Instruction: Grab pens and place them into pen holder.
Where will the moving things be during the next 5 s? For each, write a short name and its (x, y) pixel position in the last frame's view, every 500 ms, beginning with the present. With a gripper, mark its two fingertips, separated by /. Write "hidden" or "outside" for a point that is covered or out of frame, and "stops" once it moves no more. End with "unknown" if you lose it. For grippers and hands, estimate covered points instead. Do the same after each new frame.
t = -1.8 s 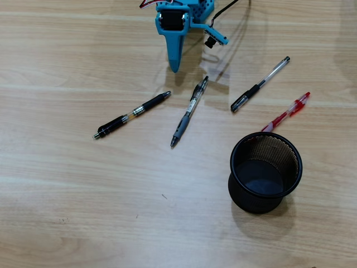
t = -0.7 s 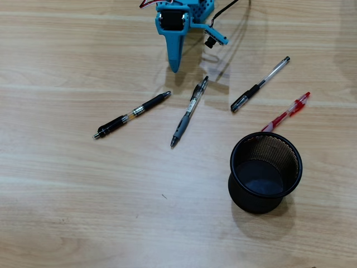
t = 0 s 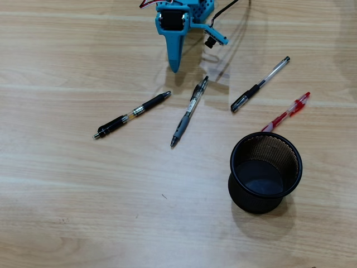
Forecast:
blue robot gripper: (175, 72)/(176, 70) (175, 72)/(176, 70) (162, 65)/(165, 65) (148, 58)/(151, 59) (139, 63)/(143, 65) (140, 81)/(146, 85) (137, 88)/(146, 95) (134, 94)/(146, 105) (133, 101)/(145, 114) (135, 108)/(145, 120) (133, 111)/(139, 117)

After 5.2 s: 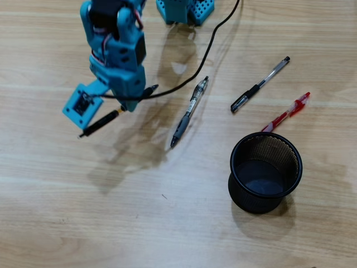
black pen with silver band: (118, 111) (105, 16) (158, 6) (245, 81) (273, 144) (257, 183) stops
blue robot gripper: (126, 106)/(132, 111) (115, 20)/(127, 26) (152, 14)/(166, 13) (238, 98)/(254, 93) (266, 154)/(280, 149) (258, 159)/(280, 151) (247, 127)/(253, 128) (222, 98)/(228, 99) (203, 84)/(210, 85) (191, 93)/(203, 95) (188, 101)/(200, 103)

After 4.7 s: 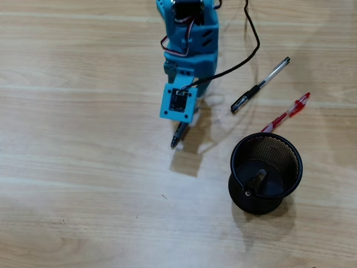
black pen with silver band: (255, 182) (255, 182) (255, 182) (255, 182) (255, 182) (255, 182) (255, 182) (255, 182) (255, 182) (267, 186) (268, 186)
gray-grip pen: (190, 112) (191, 112) (193, 113) (195, 113) (191, 102) (180, 63) (206, 39) (252, 98) (274, 132) (268, 169) (269, 172)
blue robot gripper: (187, 96)/(200, 98) (188, 104)/(200, 107) (189, 112)/(199, 115) (191, 120)/(199, 123) (186, 108)/(195, 111) (174, 64)/(187, 67) (199, 45)/(216, 42) (246, 104)/(262, 99) (268, 139)/(283, 134) (258, 156)/(280, 148) (255, 104)/(267, 101)

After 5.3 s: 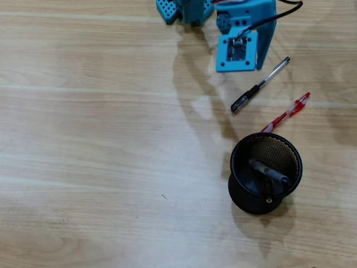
clear pen with black cap: (261, 84) (261, 84) (261, 84) (261, 84) (261, 84) (261, 84) (261, 84) hidden hidden hidden (238, 52)
blue robot gripper: (254, 69)/(259, 70) (271, 54)/(276, 56) (281, 52)/(288, 54) (271, 54)/(287, 62) (261, 64)/(280, 76) (257, 74)/(275, 87) (255, 85)/(270, 97) (252, 85)/(265, 97) (255, 90)/(264, 97) (245, 86)/(252, 92) (232, 64)/(240, 69)

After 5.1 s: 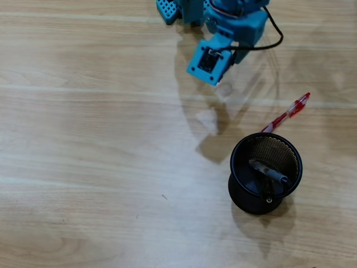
gray-grip pen: (270, 173) (270, 173) (270, 173) (270, 173) (270, 173) (278, 170) (283, 169) stops
clear pen with black cap: (238, 52) (229, 61) (263, 68) (275, 120) (276, 162) (280, 175) stops
blue robot gripper: (230, 59)/(237, 64) (218, 70)/(229, 72) (255, 66)/(272, 61) (269, 118)/(284, 114) (259, 149)/(282, 140) (268, 132)/(283, 127) (294, 89)/(298, 87) (310, 78)/(304, 71) (318, 94)/(299, 79) (288, 111)/(266, 92) (277, 125)/(255, 106)

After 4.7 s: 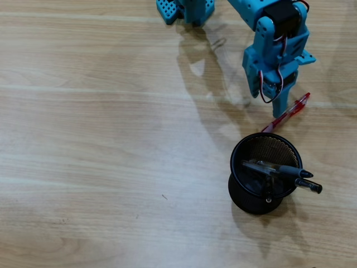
red pen: (283, 116) (283, 116) (283, 116) (279, 100) (280, 80) (303, 48) (316, 36) (317, 103) (279, 144) (270, 157) (260, 170)
blue robot gripper: (277, 117)/(255, 98) (277, 130)/(255, 112) (279, 130)/(266, 118) (275, 111)/(267, 102) (274, 89)/(272, 82) (289, 60)/(290, 53) (300, 54)/(312, 49) (297, 123)/(313, 118) (267, 156)/(282, 151) (239, 127)/(249, 124) (211, 99)/(217, 97)

